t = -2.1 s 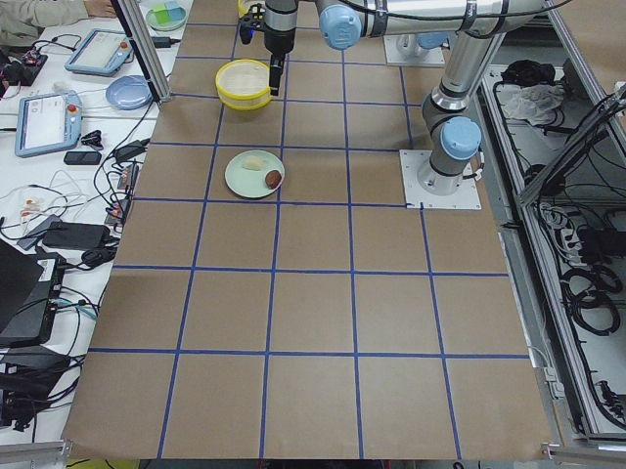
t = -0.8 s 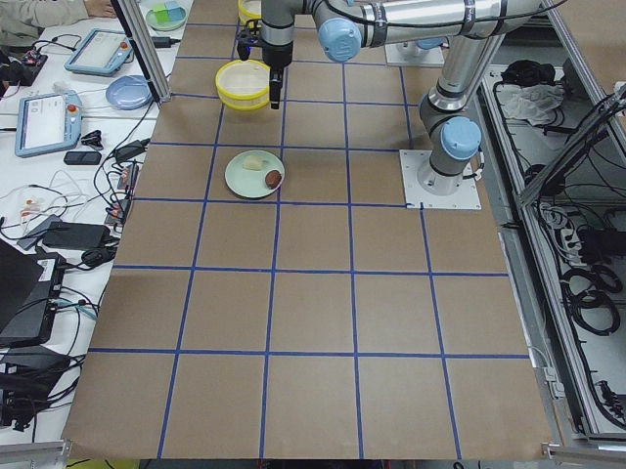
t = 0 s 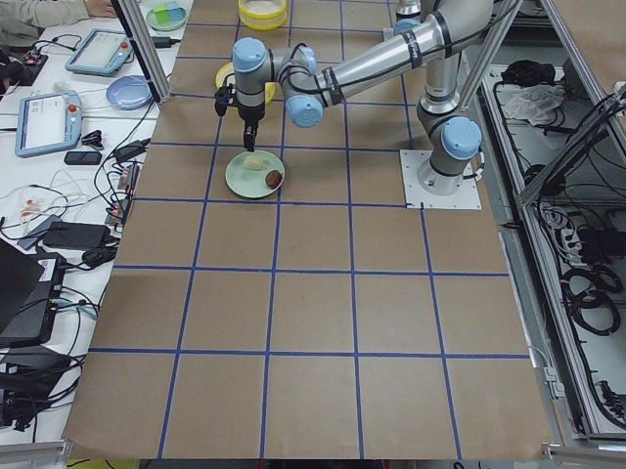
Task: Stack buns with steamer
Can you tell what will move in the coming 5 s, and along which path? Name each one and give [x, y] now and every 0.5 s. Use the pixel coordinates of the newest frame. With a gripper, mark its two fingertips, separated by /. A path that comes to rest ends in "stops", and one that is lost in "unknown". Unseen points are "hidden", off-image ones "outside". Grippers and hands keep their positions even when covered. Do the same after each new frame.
pale bun: [253, 163] [253, 163] [253, 163] [252, 157] [244, 127] [236, 97] [237, 88] [240, 86] stops
robot's left gripper: [251, 152]/[254, 130] [249, 166]/[253, 144] [250, 173]/[253, 154] [246, 167]/[247, 162] [227, 143]/[227, 140] [224, 97]/[224, 95] [233, 80]/[232, 78] [240, 77]/[239, 75] [242, 86]/[240, 66] [244, 85]/[240, 63] [238, 78]/[234, 55]
robot's right gripper: outside outside outside [265, 4]/outside [266, 4]/[265, 1] outside outside outside outside stops

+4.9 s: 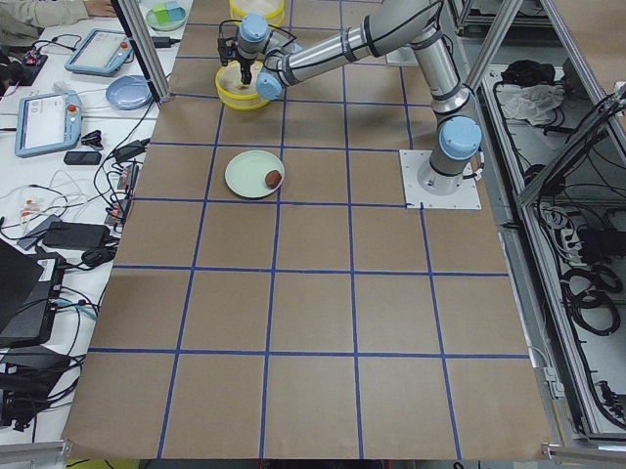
brown bun: [273, 179] [273, 179] [273, 179] [273, 179] [273, 179] [273, 180] [270, 182] [256, 178] [244, 168] [237, 158] [231, 133]
yellow steamer tier: [256, 8] [249, 23] [242, 39] [239, 53] [241, 63] [244, 66] [242, 66] [241, 67] stops
robot's left gripper: [241, 79]/[238, 55] [229, 97]/[228, 74] [240, 147]/[240, 125] [258, 176]/[264, 154] [260, 184]/[269, 165] [260, 188]/[270, 171] [264, 186]/[266, 182] [251, 180]/[252, 178] [232, 165]/[233, 163] [227, 159]/[228, 157] [224, 142]/[224, 140]
robot's right gripper: outside [251, 4]/[251, 3] [249, 26]/[249, 25] [247, 46]/[247, 45] [250, 54]/[251, 52] [252, 56]/[253, 55] [251, 56]/[251, 55] [250, 58]/[251, 57] [251, 60]/[252, 59] [250, 60]/[252, 57] [245, 47]/[250, 38]

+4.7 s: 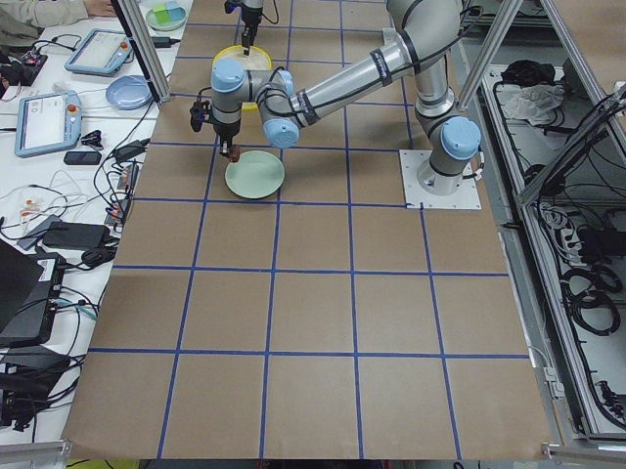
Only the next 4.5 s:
brown bun: [234, 153] [230, 115] [231, 93] [237, 81] [242, 70] stops
robot's left gripper: [226, 155]/[226, 153] [223, 123]/[223, 121] [219, 82]/[218, 80] [228, 71]/[227, 69] [231, 70]/[230, 69] [235, 73]/[229, 61] [233, 82]/[225, 58] [234, 110]/[234, 88] [248, 115]/[247, 94] [268, 98]/[267, 76]
robot's right gripper: [248, 59]/[251, 53] [253, 31]/[258, 21] outside outside outside outside outside outside stops

